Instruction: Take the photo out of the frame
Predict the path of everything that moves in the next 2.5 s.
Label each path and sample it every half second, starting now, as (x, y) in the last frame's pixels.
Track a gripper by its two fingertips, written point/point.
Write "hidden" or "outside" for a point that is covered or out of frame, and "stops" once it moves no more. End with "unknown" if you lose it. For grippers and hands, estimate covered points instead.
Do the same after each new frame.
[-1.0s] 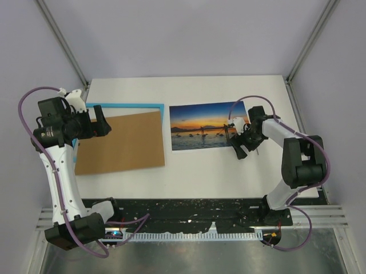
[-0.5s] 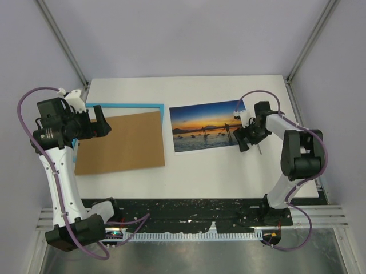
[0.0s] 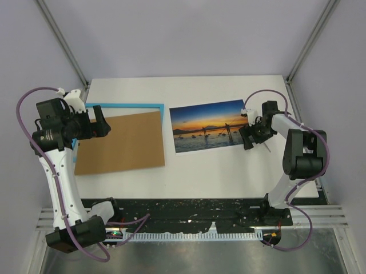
robot's right gripper: (245, 149)/(258, 142) (215, 161)/(221, 148) (183, 172)/(184, 158) (175, 165)/(176, 151) (176, 161)/(177, 147) (212, 132)/(224, 114)

